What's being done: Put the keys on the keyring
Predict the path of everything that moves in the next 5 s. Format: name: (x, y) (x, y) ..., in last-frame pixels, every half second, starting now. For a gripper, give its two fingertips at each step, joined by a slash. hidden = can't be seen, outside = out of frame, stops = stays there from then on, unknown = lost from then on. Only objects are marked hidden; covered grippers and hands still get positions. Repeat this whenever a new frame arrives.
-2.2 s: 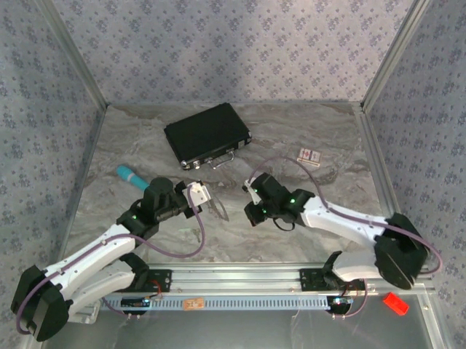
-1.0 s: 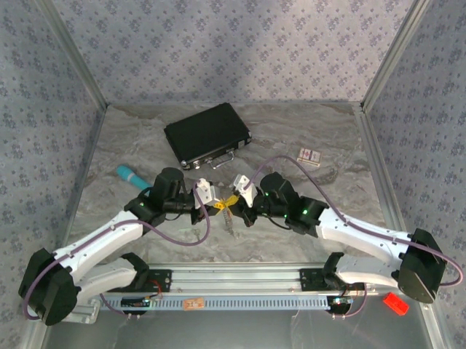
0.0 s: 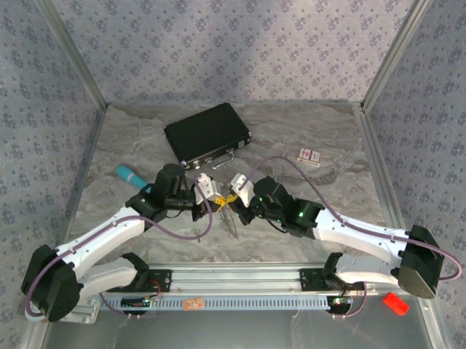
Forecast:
robot's right gripper: (229, 199)/(229, 199) (230, 194)/(231, 193) (229, 195)/(237, 189) (239, 209)/(244, 197) (234, 212)/(235, 203) (231, 209)/(231, 207) (230, 211)/(231, 205) (229, 206)/(229, 205) (233, 206)/(233, 206) (231, 206)/(231, 205) (229, 207)/(229, 207)

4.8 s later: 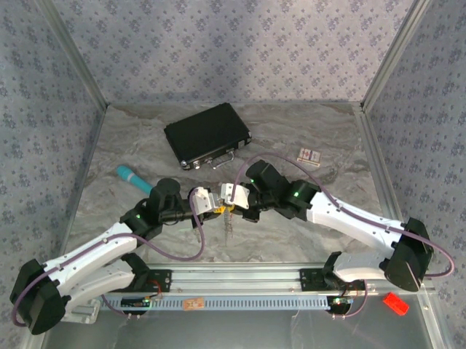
robot's right gripper: (229, 207)/(229, 207) (230, 208)/(230, 204) (232, 212)/(233, 203) (230, 207)/(230, 206) (230, 204)/(230, 204) (229, 207)/(229, 207) (234, 207)/(235, 199) (232, 207)/(233, 200) (232, 206)/(232, 205) (231, 208)/(231, 207) (234, 211)/(236, 200)

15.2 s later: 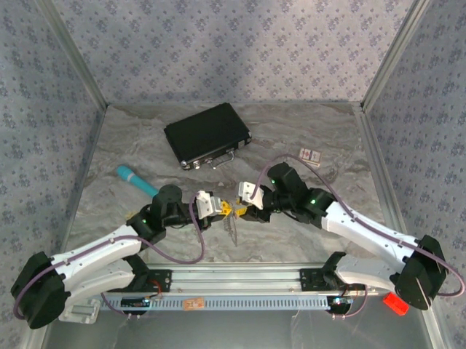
robot's right gripper: (236, 212)/(237, 204) (234, 210)/(235, 206) (235, 209)/(235, 208) (234, 211)/(234, 211) (237, 211)/(238, 203) (234, 212)/(235, 204) (233, 210)/(233, 210) (235, 211)/(235, 211) (234, 213)/(234, 213) (238, 214)/(238, 206) (237, 211)/(237, 211)

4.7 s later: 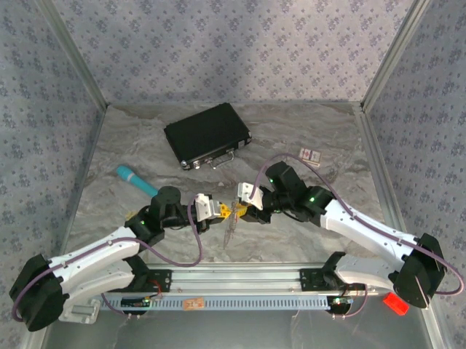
large metal keyring: (232, 225) (232, 224) (232, 224) (231, 223) (230, 223) (230, 222) (231, 223) (230, 222) (218, 213) (207, 205) (211, 205)
robot's left gripper: (230, 212)/(230, 212) (230, 211)/(230, 211) (230, 210)/(230, 210) (230, 209)/(230, 209) (230, 209)/(230, 209) (229, 208)/(229, 208) (228, 211)/(228, 211) (226, 198)/(230, 215) (182, 165)/(207, 181) (142, 168)/(170, 163) (146, 170)/(173, 164)
robot's right gripper: (237, 213)/(238, 208) (235, 211)/(235, 211) (237, 210)/(237, 205) (238, 219)/(240, 209) (232, 216)/(234, 207) (234, 212)/(234, 211) (234, 210)/(234, 208) (237, 206)/(237, 205) (226, 198)/(226, 198) (214, 185)/(214, 184) (247, 205)/(248, 205)

